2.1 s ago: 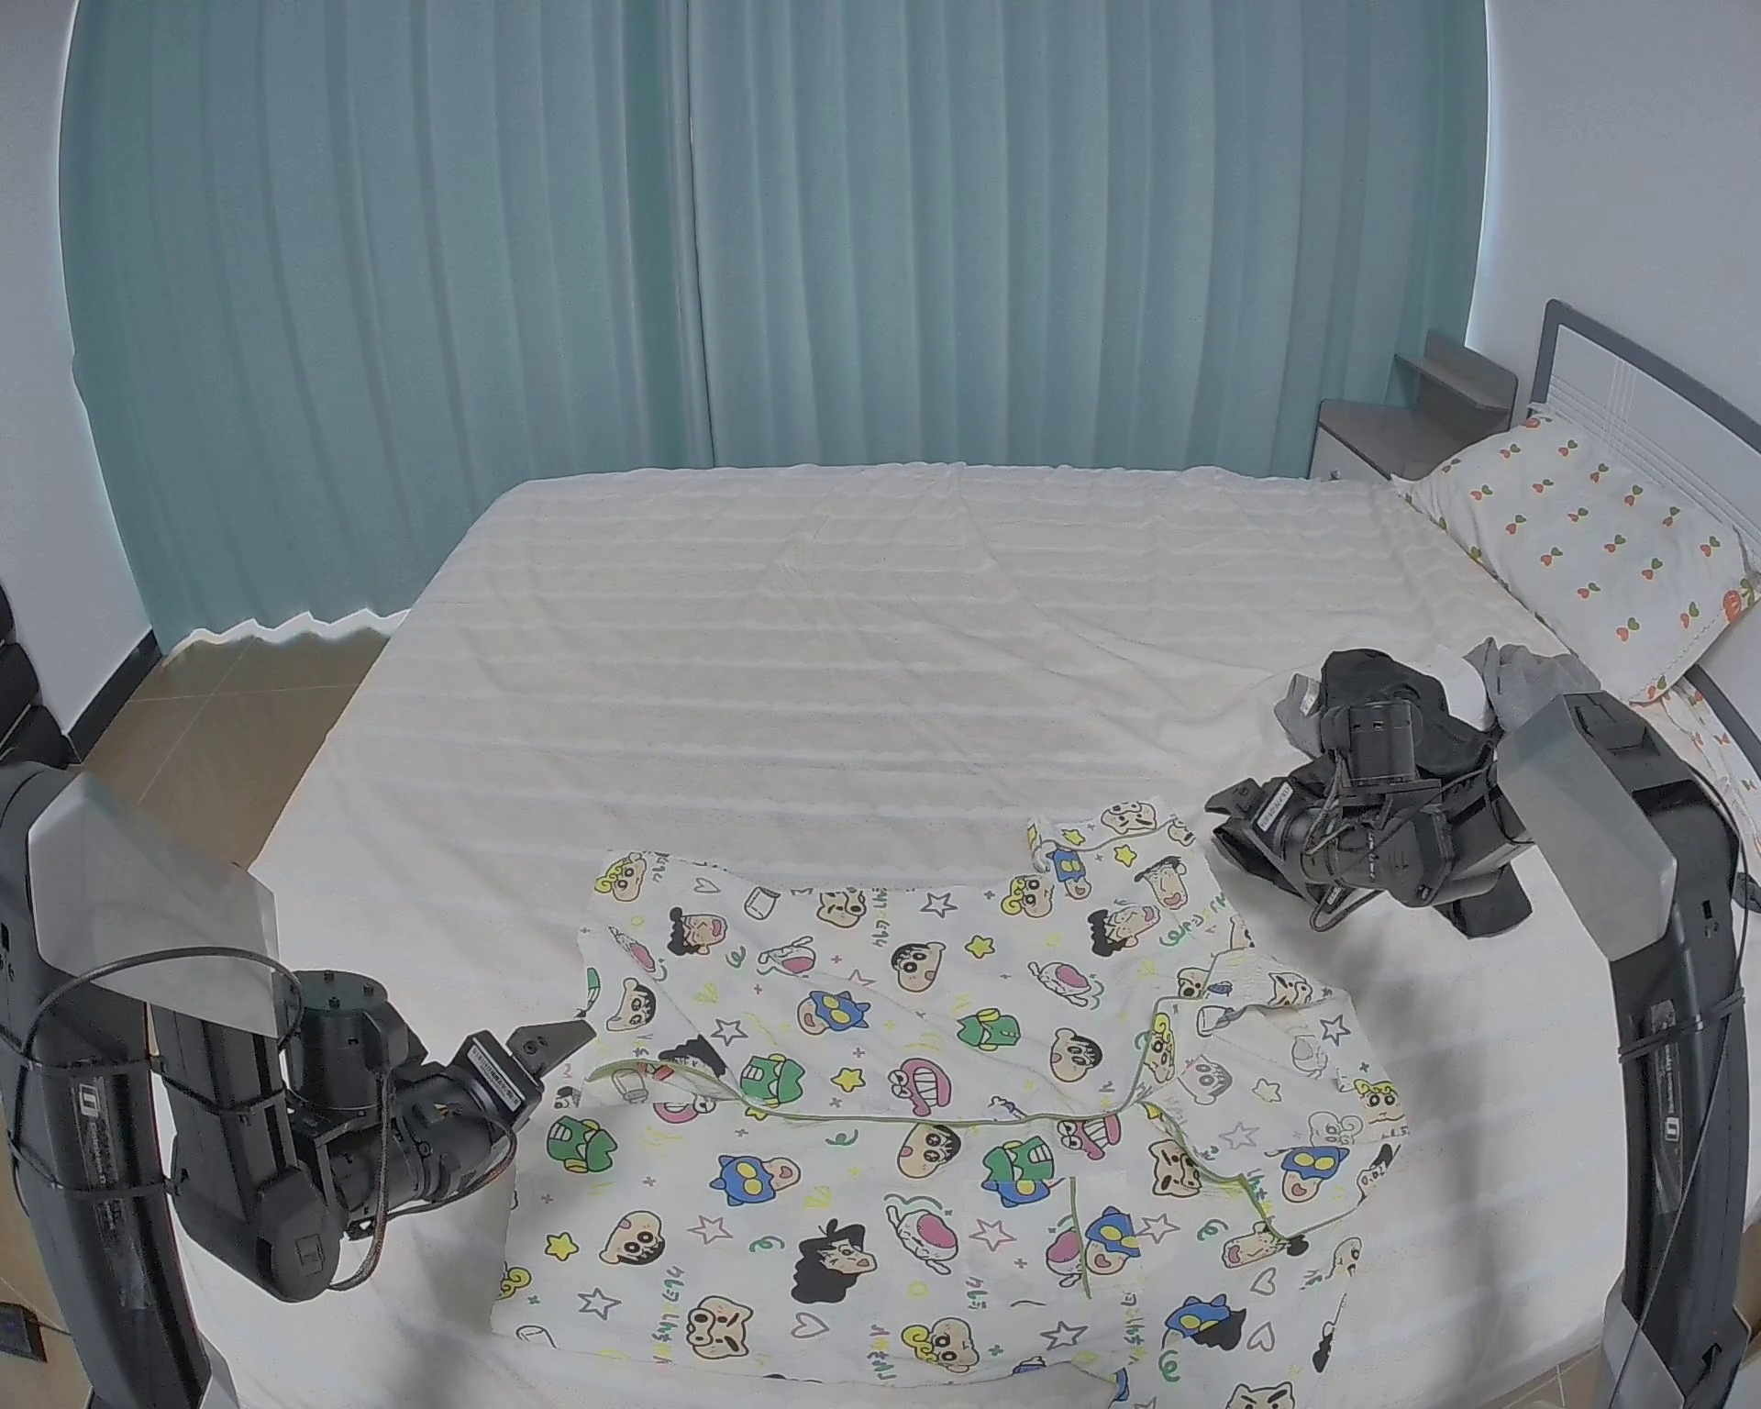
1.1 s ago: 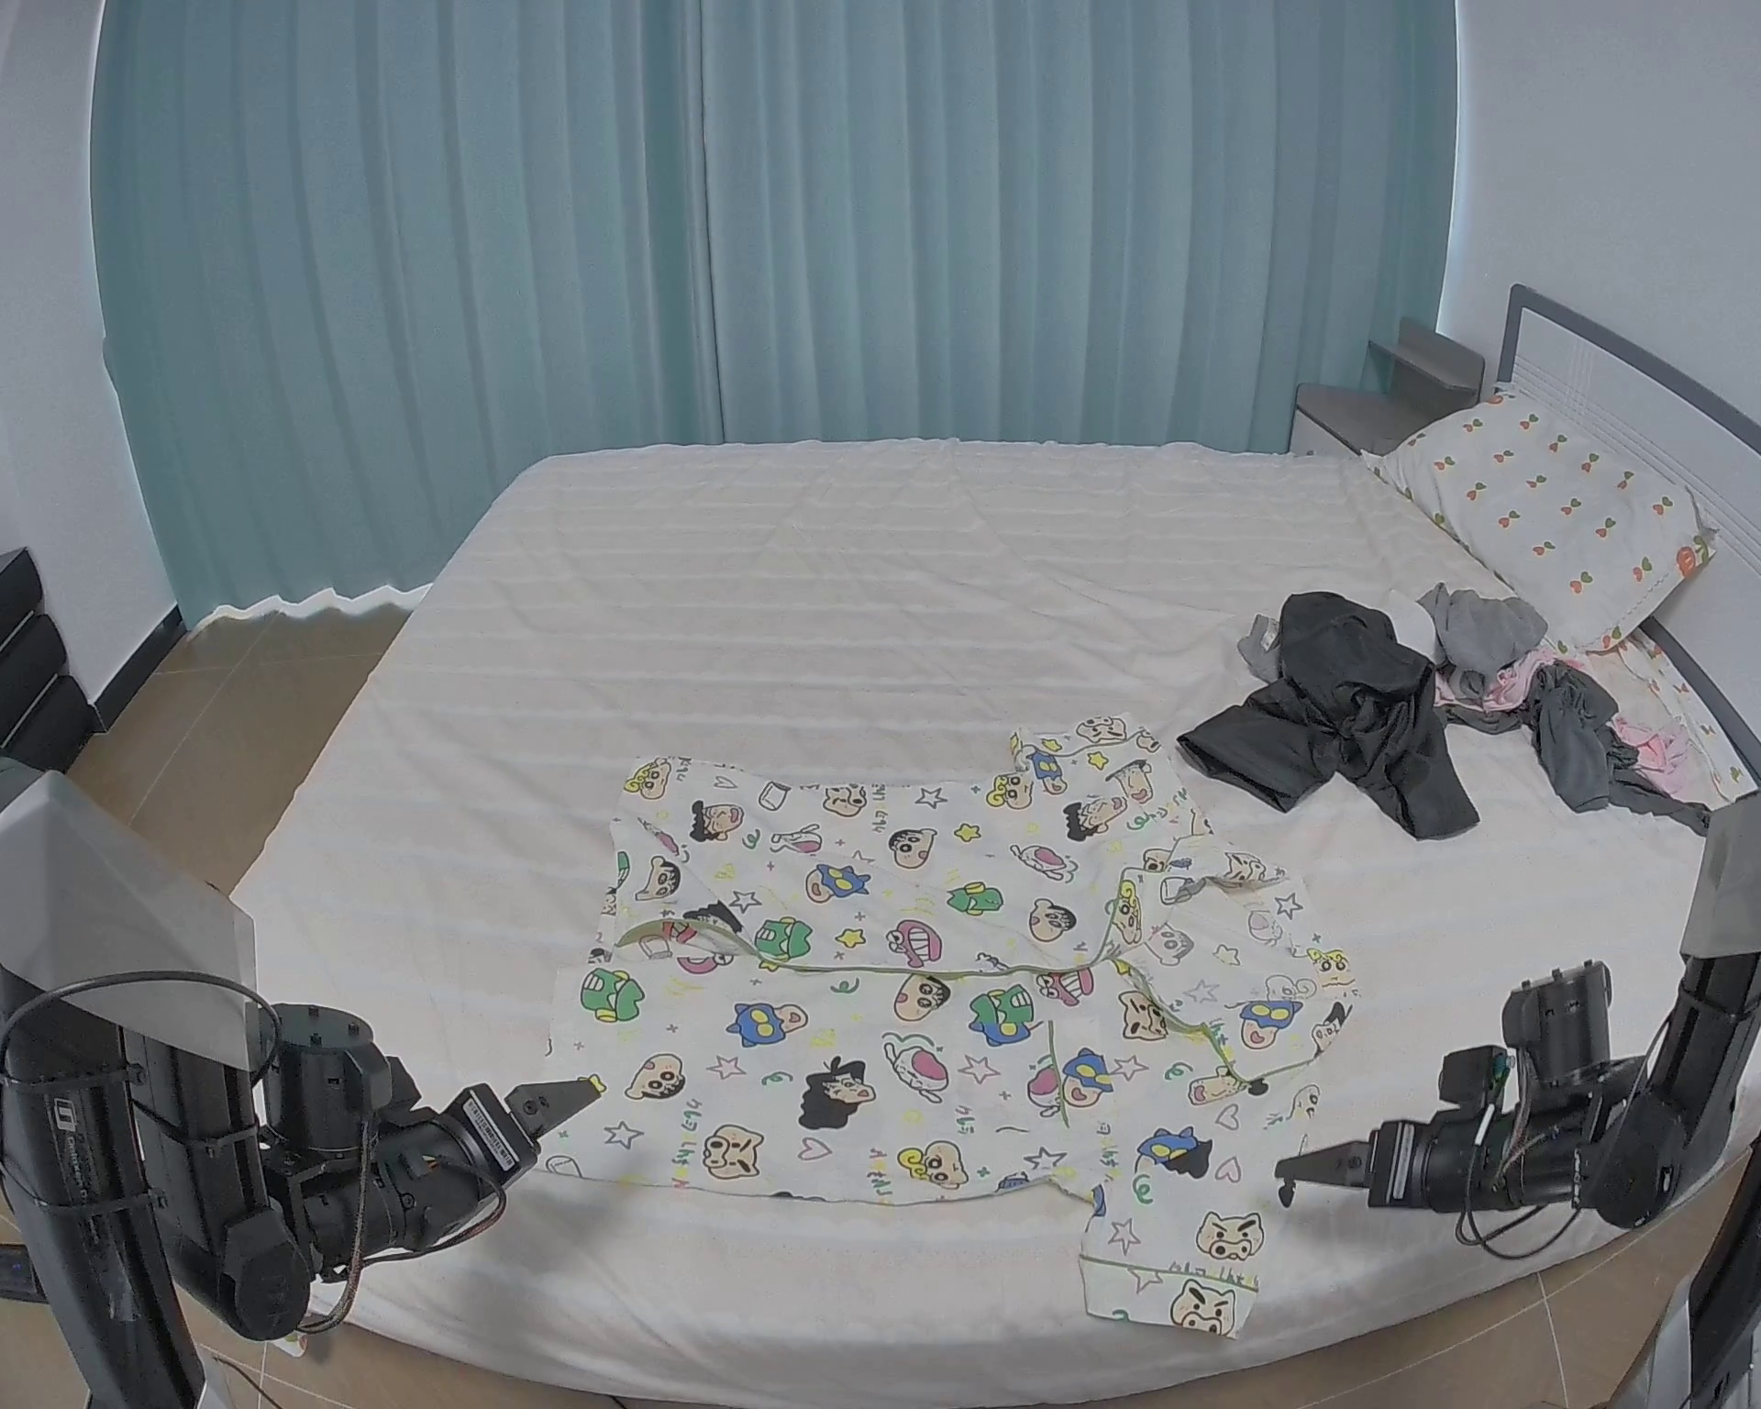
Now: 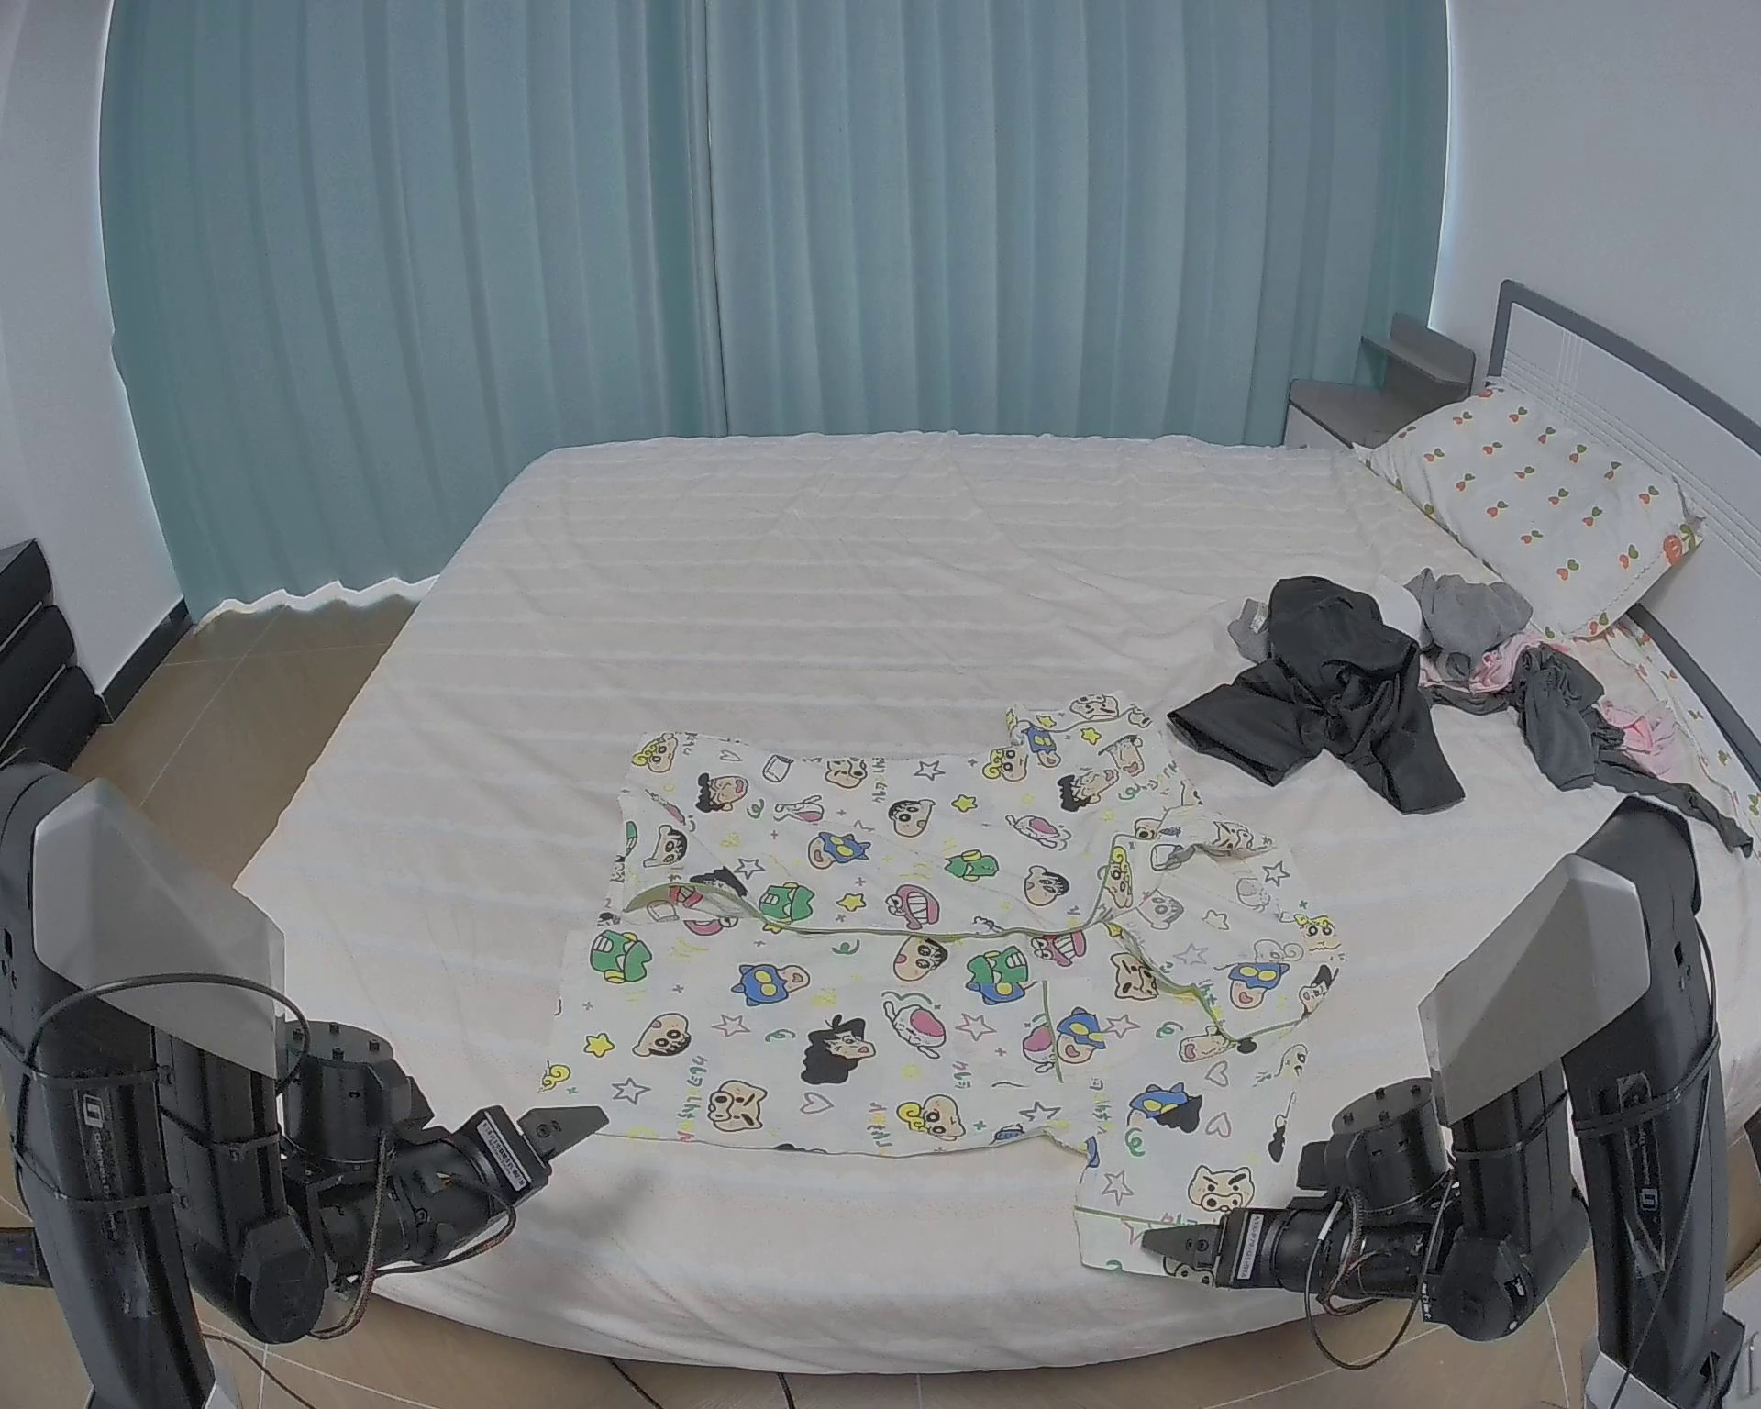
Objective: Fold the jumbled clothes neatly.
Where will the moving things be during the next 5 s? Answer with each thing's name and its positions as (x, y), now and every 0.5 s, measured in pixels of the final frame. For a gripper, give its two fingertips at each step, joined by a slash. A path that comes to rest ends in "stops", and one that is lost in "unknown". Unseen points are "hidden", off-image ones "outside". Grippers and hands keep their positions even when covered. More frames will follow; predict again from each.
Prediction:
white cartoon-print pajama shirt: (960, 966) (960, 967) (960, 968) (960, 969) (960, 969) (960, 971) (958, 993) (954, 1020) (953, 1038) (955, 1032) (957, 1004)
robot's left gripper: (518, 1183)/(599, 1120) (517, 1186)/(598, 1123) (520, 1145)/(606, 1087) (530, 1111)/(633, 1088) (566, 1097)/(651, 1080) (579, 1084)/(584, 1083) (560, 1116)/(565, 1115) (540, 1177)/(545, 1177) (546, 1241)/(552, 1241) (560, 1192)/(565, 1191) (594, 1044)/(599, 1042)
robot's right gripper: (1152, 1232)/(1250, 1240) (1181, 1225)/(1204, 1228) (1224, 1248)/(1230, 1249) (1234, 1250)/(1241, 1251) (1234, 1251)/(1241, 1252) (1238, 1252)/(1244, 1253) (1257, 1286)/(1264, 1286) (1274, 1305)/(1281, 1304) (1290, 1327)/(1297, 1325) (1273, 1275)/(1279, 1274) (1280, 1131)/(1286, 1132)

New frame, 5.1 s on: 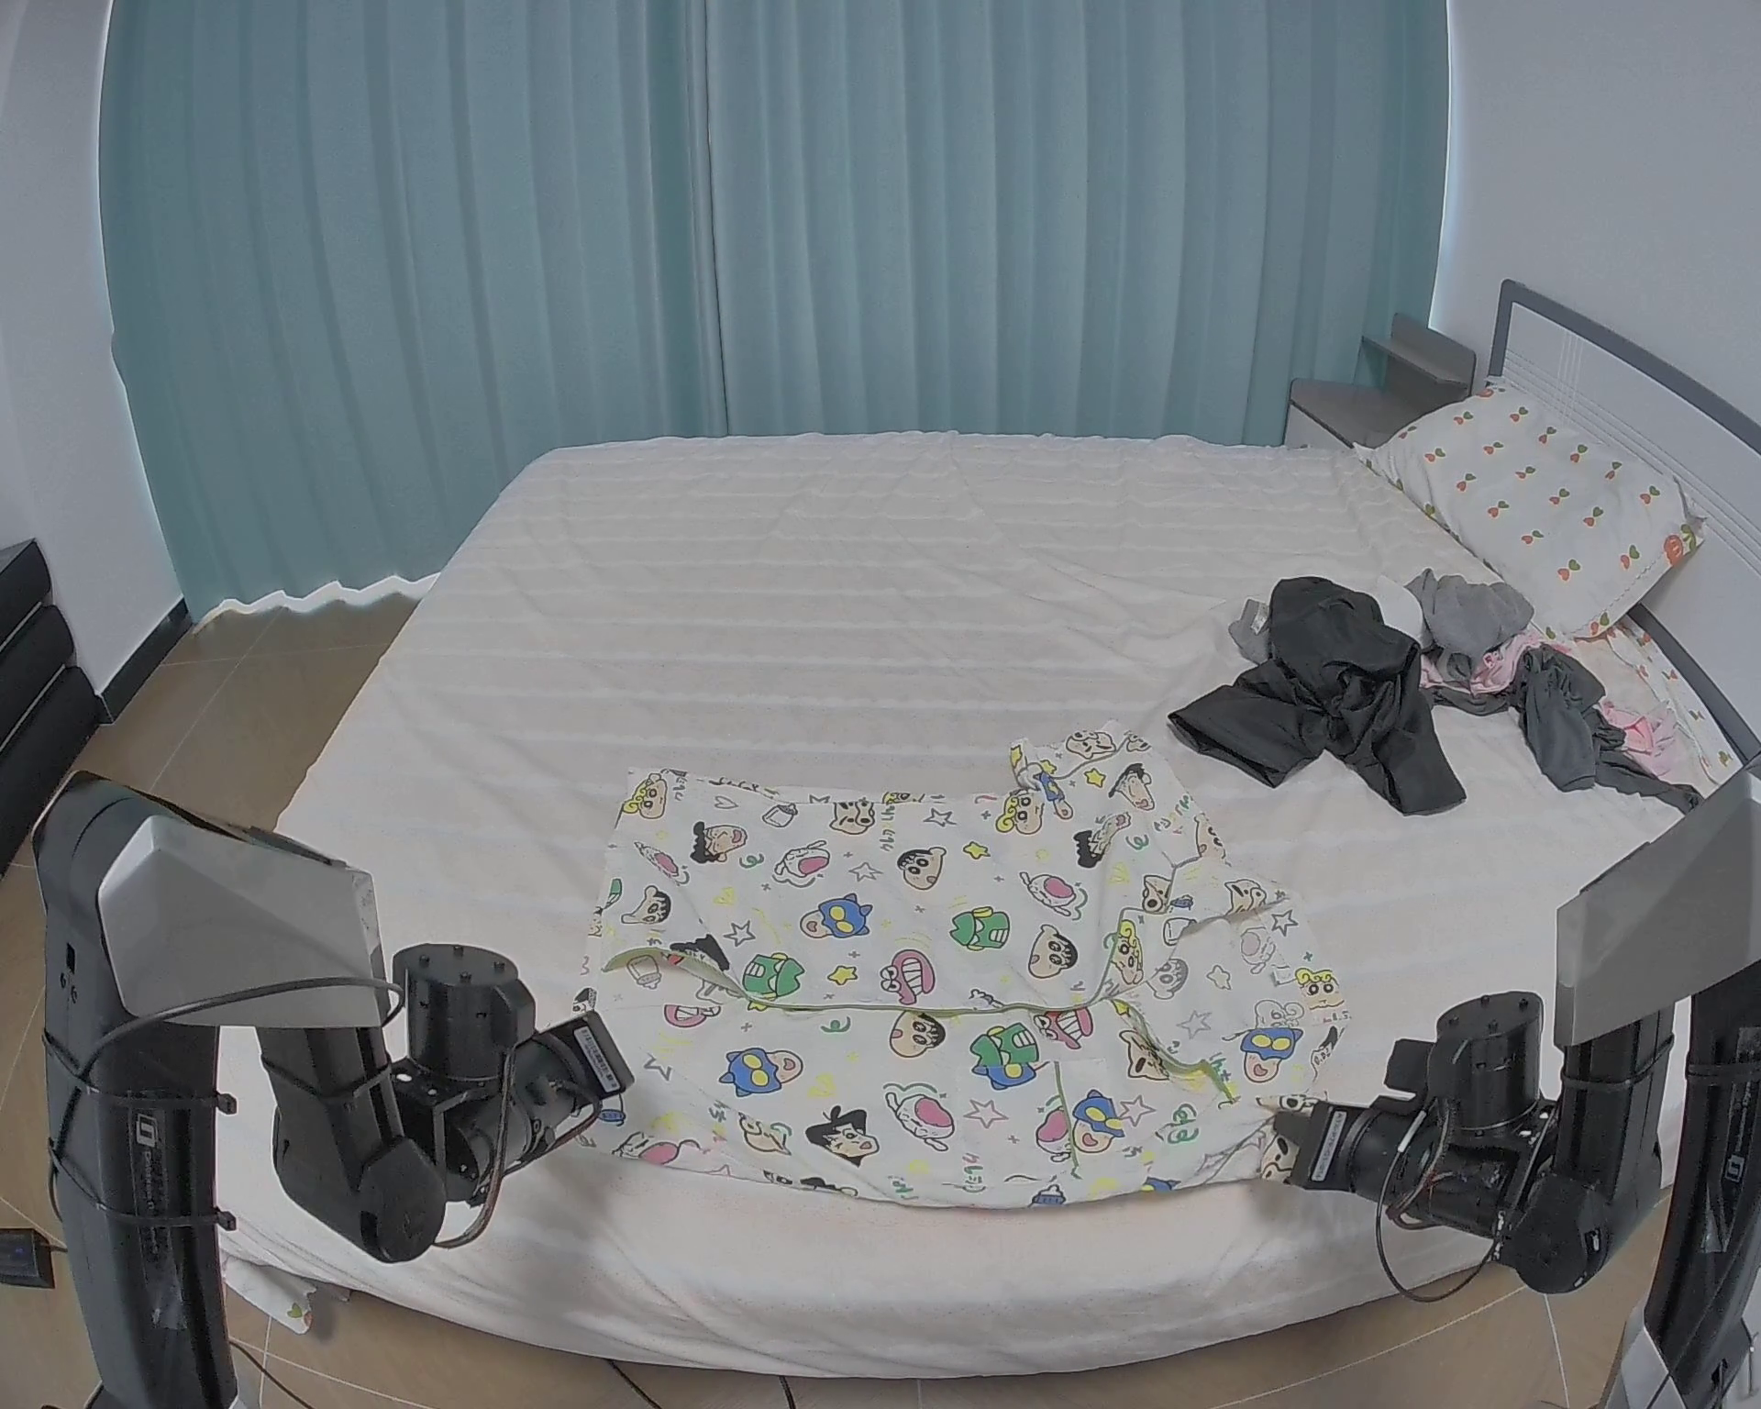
white cartoon-print pajama shirt: (957, 999) (949, 958) stops
robot's left gripper: (595, 1027)/(600, 1025) (581, 919)/(585, 916) (600, 914)/(604, 911) (586, 931)/(637, 897) (569, 945)/(657, 888) (575, 994)/(674, 988) (578, 980)/(677, 977) (594, 995)/(674, 990) (625, 994)/(629, 994) (596, 995)/(645, 990) (585, 990)/(683, 979)
robot's right gripper: (1284, 1111)/(1290, 1111) (1278, 1014)/(1284, 1015) (1254, 953)/(1259, 955) (1230, 934)/(1264, 944) (1217, 922)/(1303, 961) (1226, 925)/(1311, 966) (1219, 929)/(1305, 968) (1215, 931)/(1301, 969) (1214, 935)/(1300, 973) stops

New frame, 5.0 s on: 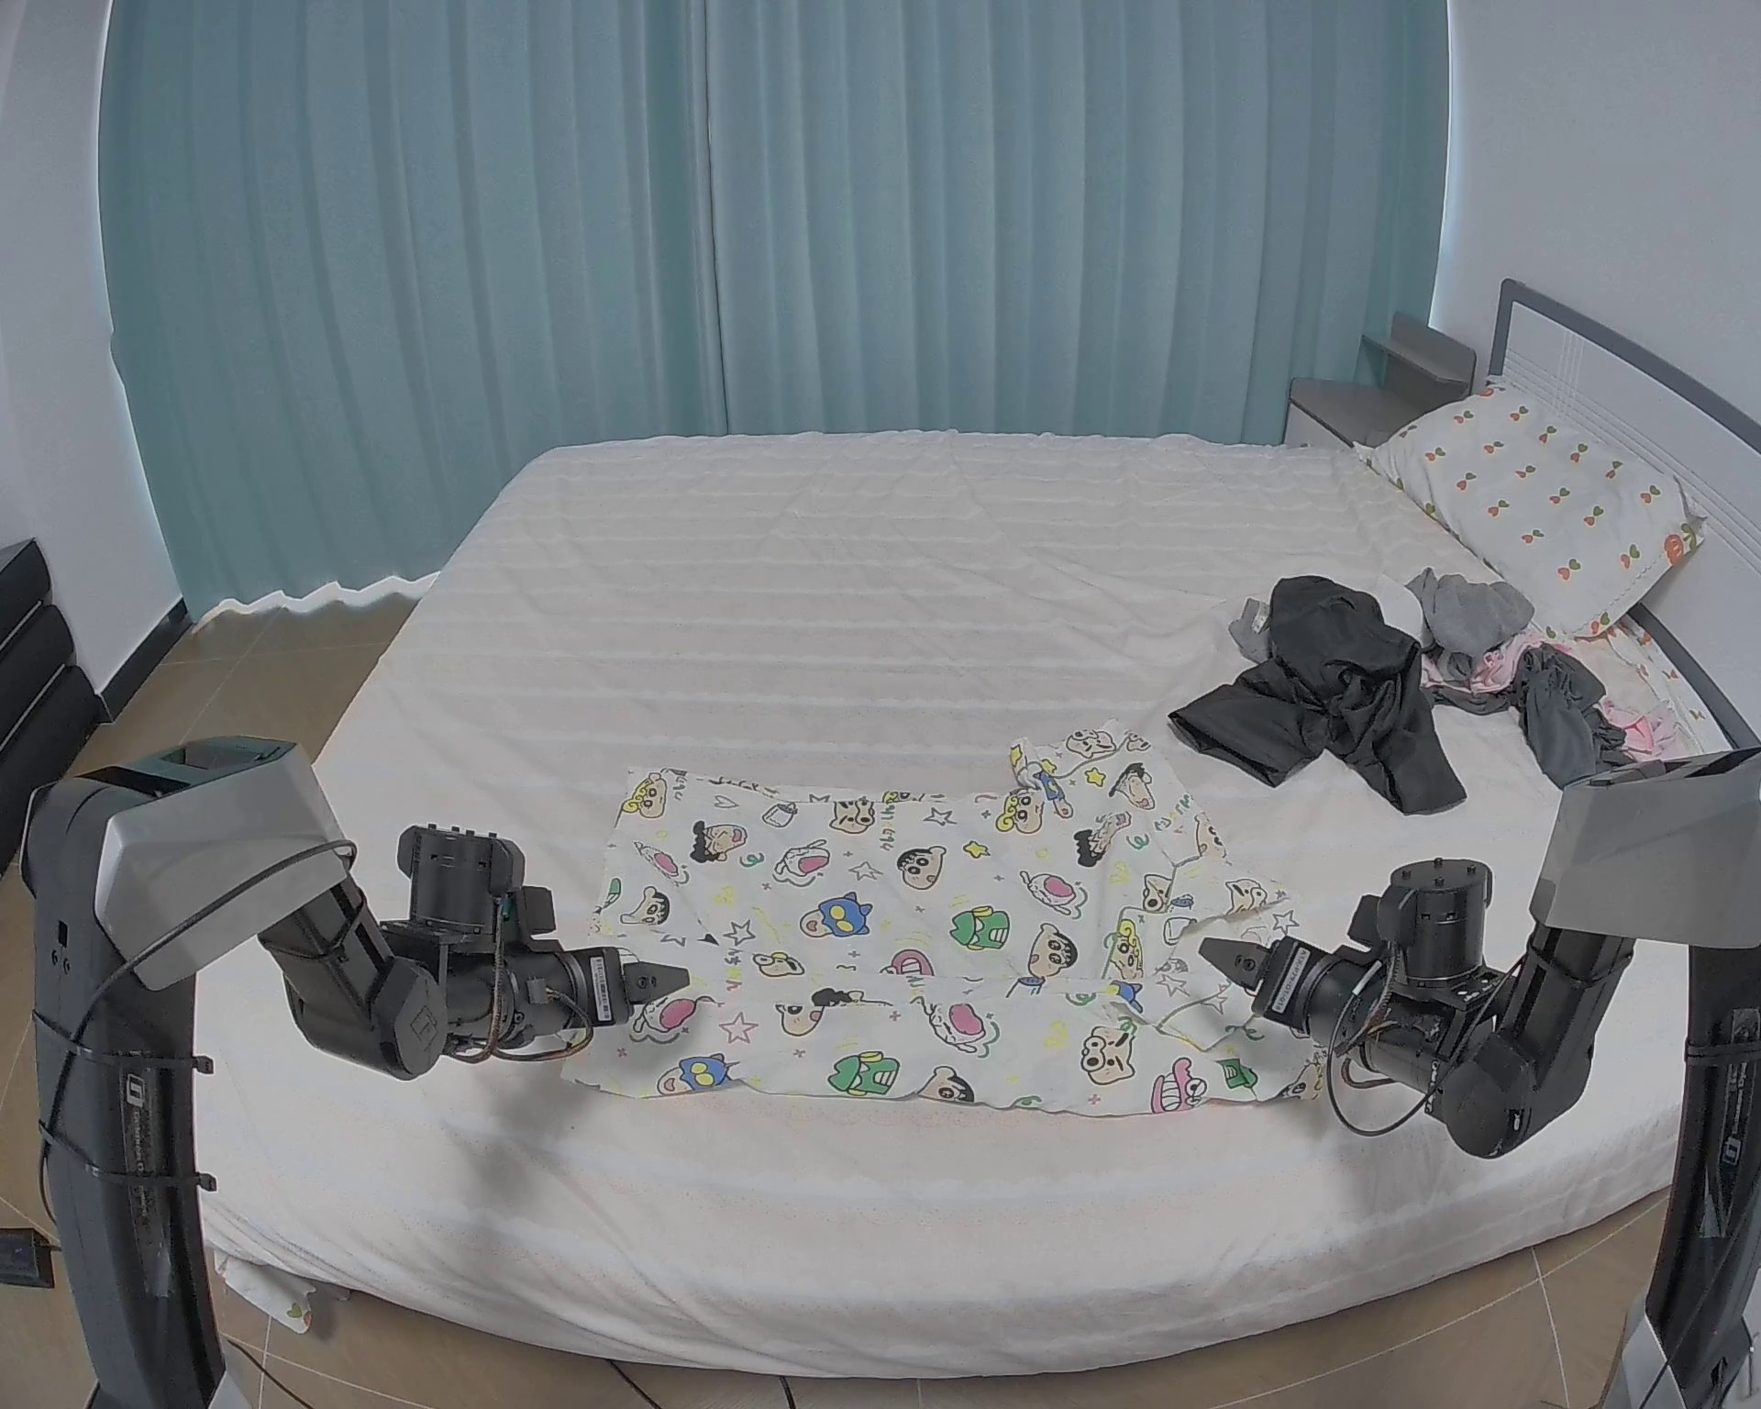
robot's left gripper: (585, 990)/(683, 979) (631, 993)/(636, 992) (611, 1011)/(616, 1010) (602, 1077)/(607, 1077) (596, 1130)/(601, 1130) (607, 1064)/(612, 1063) (618, 949)/(623, 947) (619, 934)/(623, 932) (581, 946)/(651, 890) (515, 993)/(585, 916) (510, 980)/(540, 883)
robot's right gripper: (1208, 945)/(1295, 982) (1207, 945)/(1294, 981) (1202, 949)/(1289, 985) (1202, 946)/(1290, 982) (1202, 946)/(1290, 982) (1202, 945)/(1290, 981) (1203, 945)/(1291, 981) (1203, 947)/(1291, 983) (1200, 951)/(1288, 987) (1205, 947)/(1288, 999) (1172, 964)/(1244, 1036)

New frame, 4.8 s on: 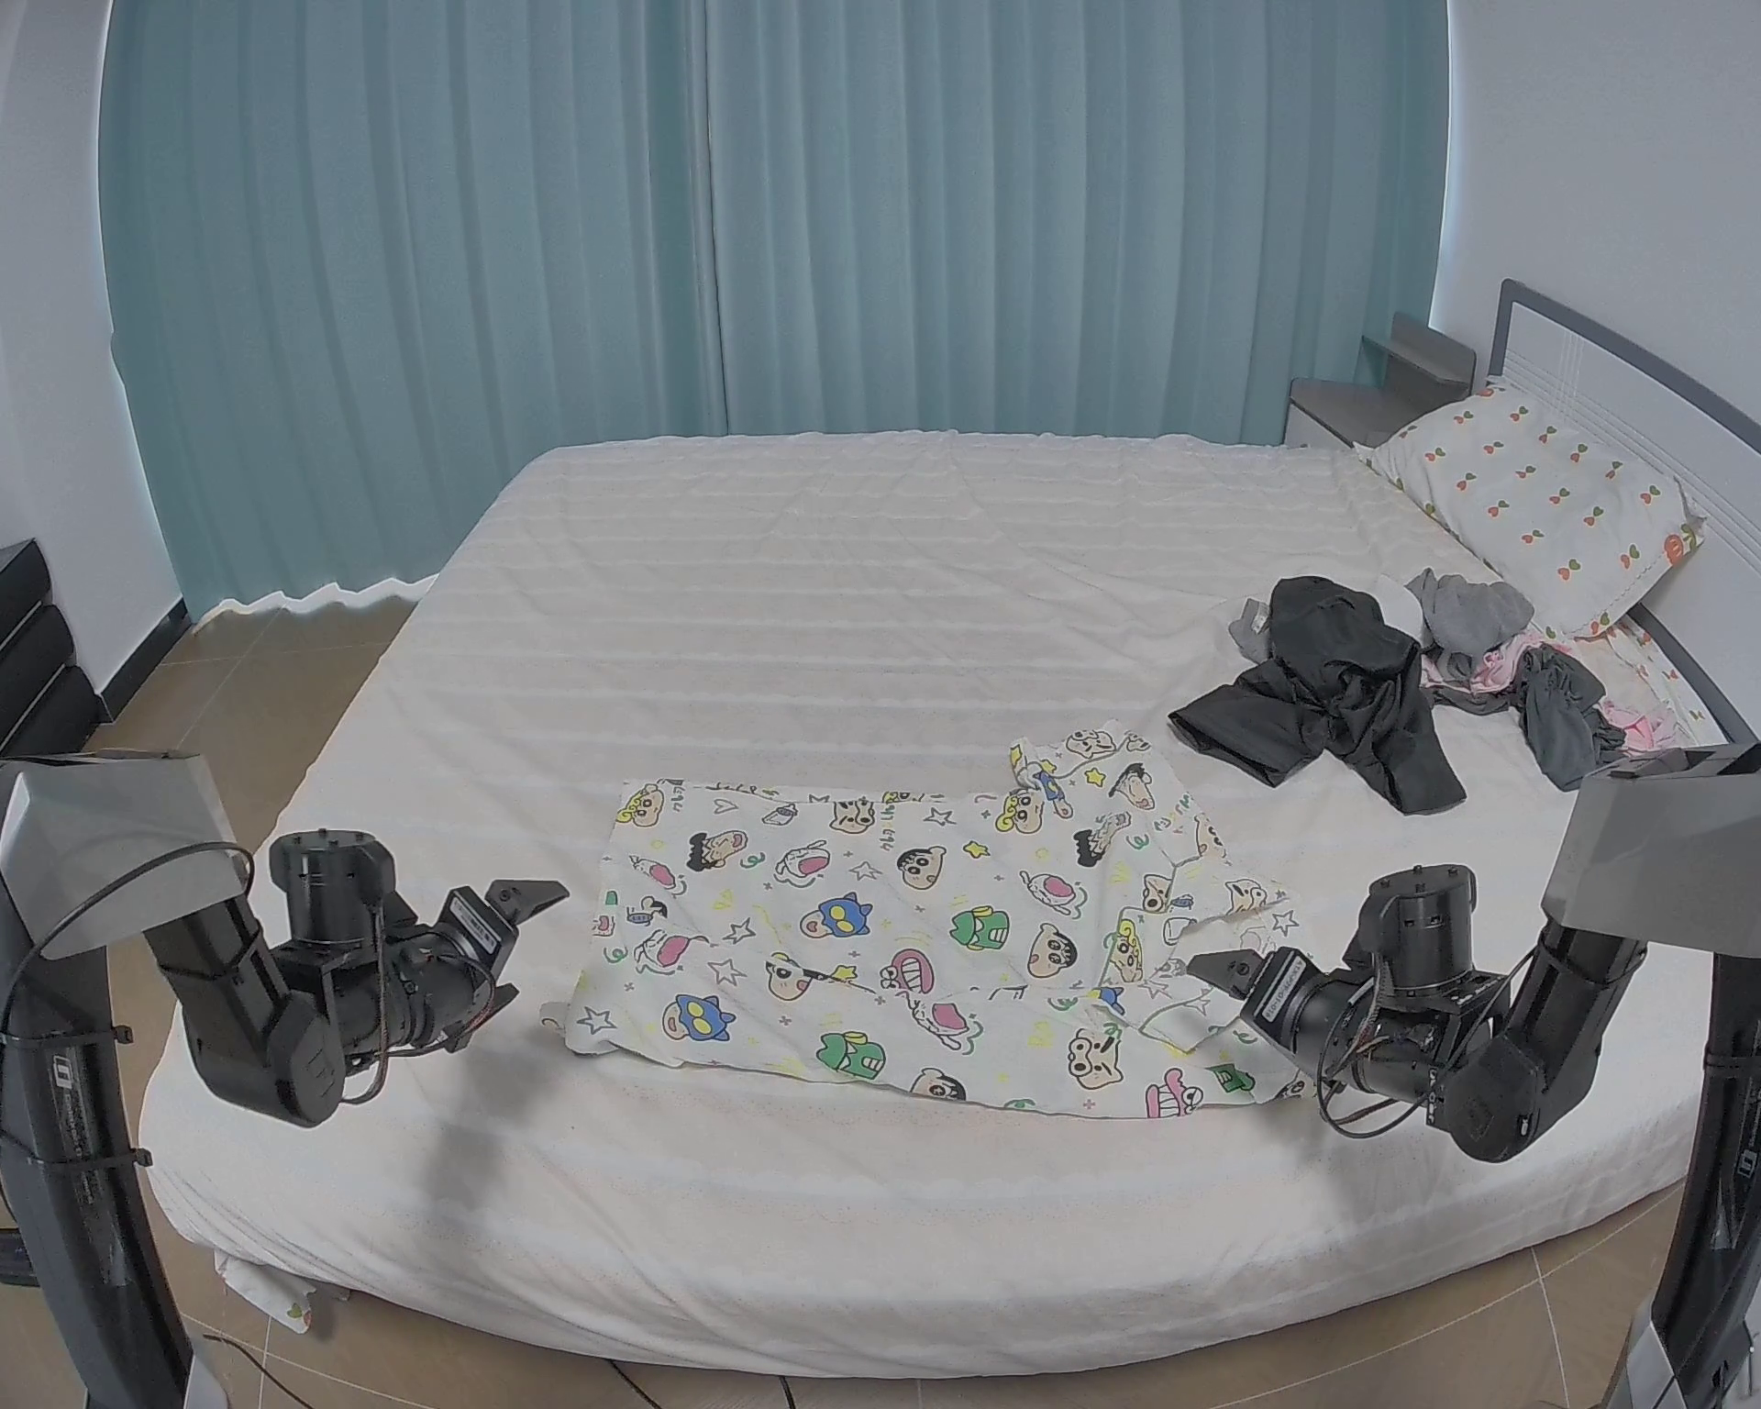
robot's left gripper: (512, 983)/(555, 889) (512, 1013)/(540, 915) (513, 1021)/(542, 923) (513, 1025)/(546, 930) (516, 1033)/(550, 940) stops
robot's right gripper: (1192, 967)/(1267, 1035) (1148, 959)/(1220, 1031) (1198, 989)/(1201, 992) (1189, 1004)/(1193, 1007) (1170, 1036)/(1174, 1038) (1122, 1045)/(1229, 1098) (1170, 1034)/(1283, 1080) (1214, 1030)/(1305, 1057) (1210, 1049)/(1294, 1071) (1255, 1071)/(1259, 1072) (1253, 1087)/(1257, 1088)

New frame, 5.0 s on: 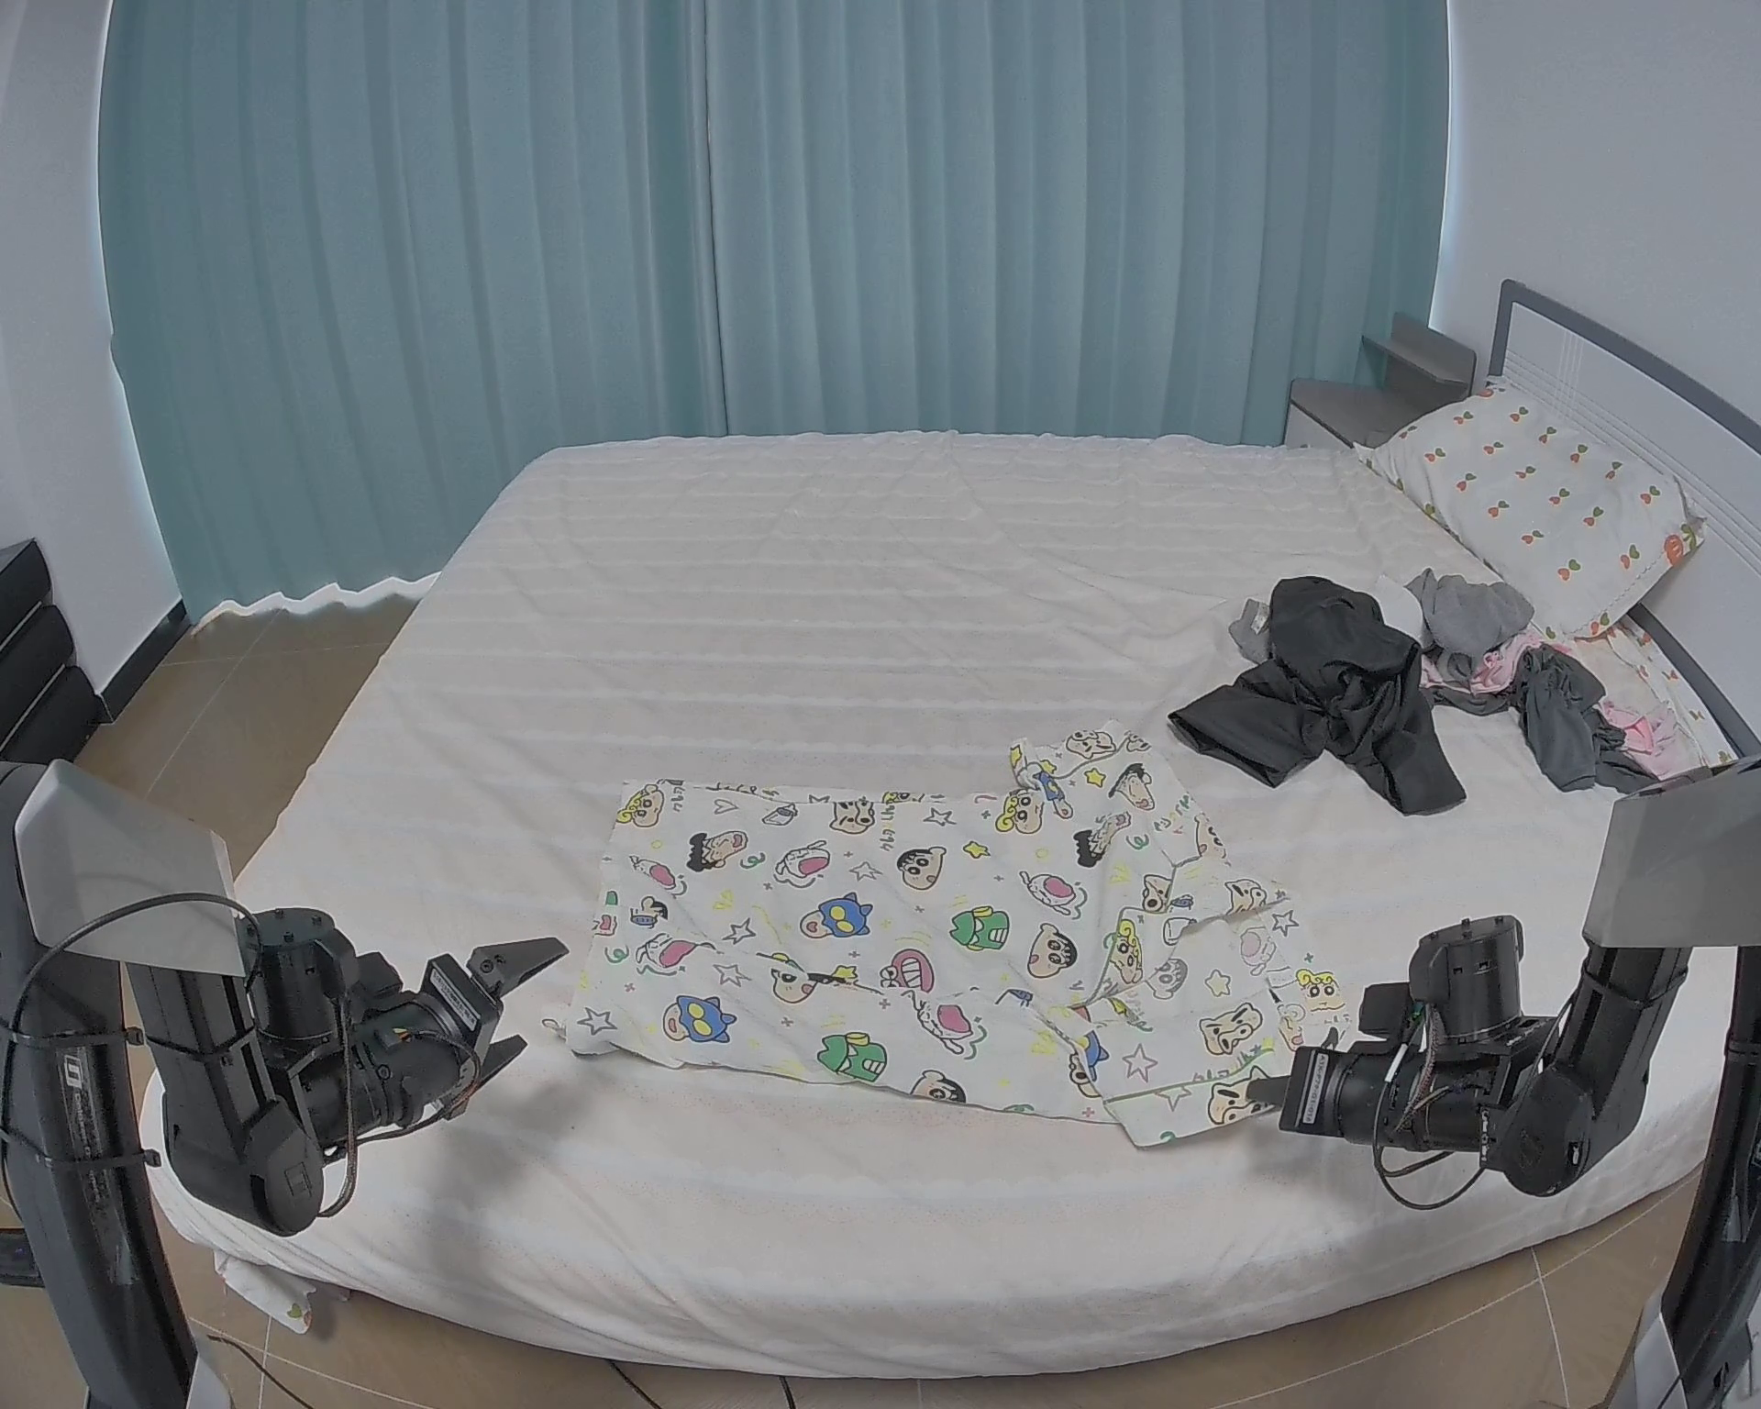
robot's left gripper: (519, 1040)/(558, 951) (520, 1041)/(559, 951) (521, 1041)/(560, 952) (521, 1041)/(560, 952) (521, 1041)/(560, 952) (520, 1041)/(560, 952) (521, 1043)/(561, 954) (522, 1049)/(562, 960) (519, 1065)/(559, 975) (515, 1072)/(555, 981) (503, 1081)/(539, 986)
robot's right gripper: (1253, 1087)/(1257, 1088) (1213, 1076)/(1309, 1089) (1239, 1002)/(1322, 1002) (1222, 1015)/(1291, 1009) (1240, 1027)/(1253, 1025) (1268, 979)/(1271, 979) (1259, 952)/(1262, 952) (1236, 954)/(1298, 962) (1216, 937)/(1280, 950) (1183, 1002)/(1251, 1013) (1192, 973)/(1257, 992)

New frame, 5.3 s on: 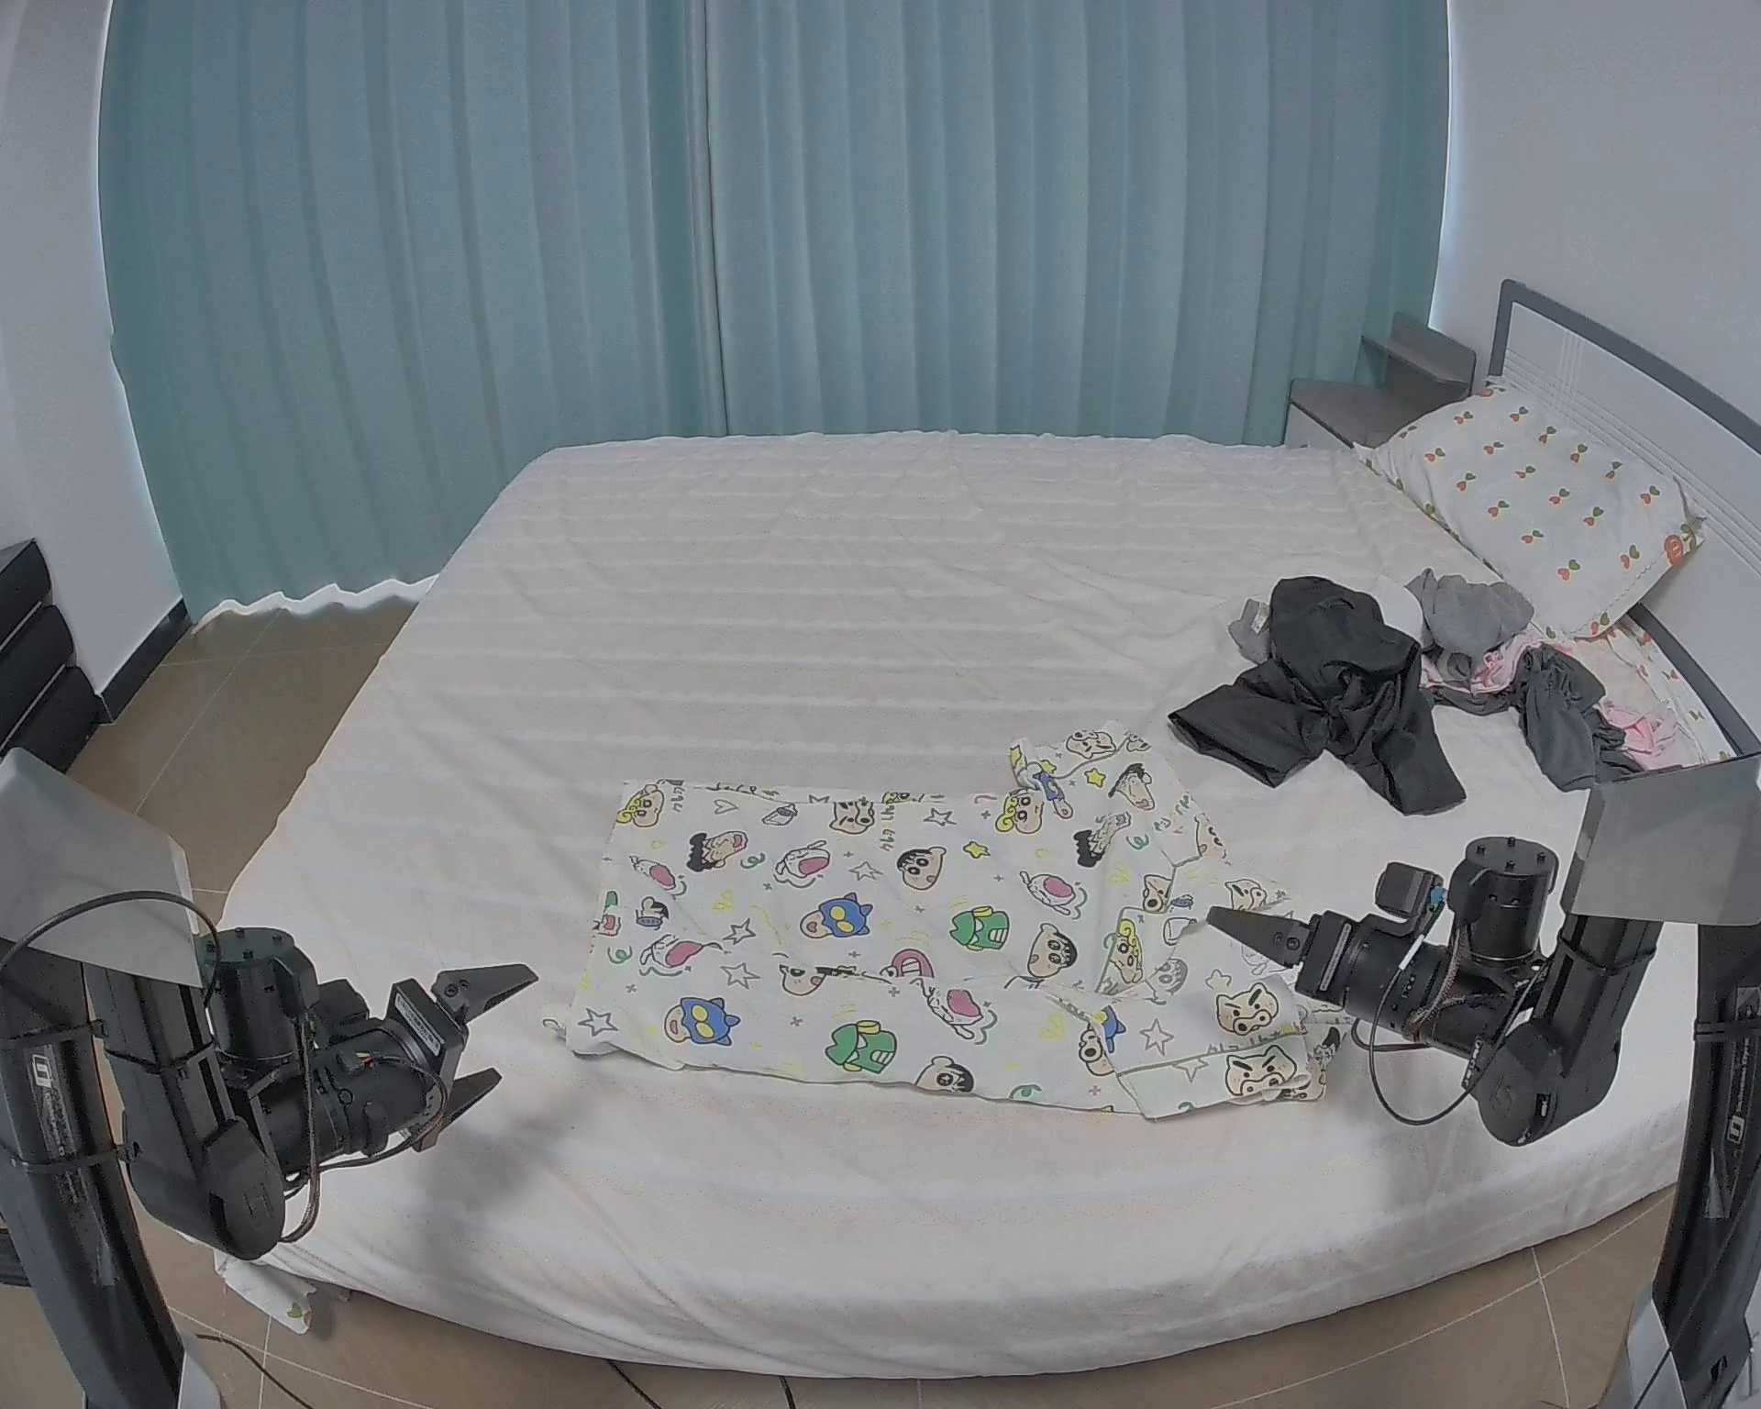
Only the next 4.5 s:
white cartoon-print pajama shirt: (944, 944) (949, 1002) (950, 1022) (951, 1042) (952, 1054) stops
robot's left gripper: (493, 1073)/(526, 977) (496, 1073)/(530, 978) (508, 1062)/(564, 1008) (538, 1079)/(618, 1058) (558, 1059)/(645, 1052) (596, 1075)/(600, 1075) (572, 1112)/(576, 1112) (556, 1101)/(560, 1100) (545, 1134)/(550, 1133) (537, 1182)/(542, 1182)
robot's right gripper: (1214, 911)/(1275, 935) (1223, 894)/(1286, 920) (1217, 908)/(1281, 931) (1210, 925)/(1276, 944) (1206, 939)/(1273, 956) stops

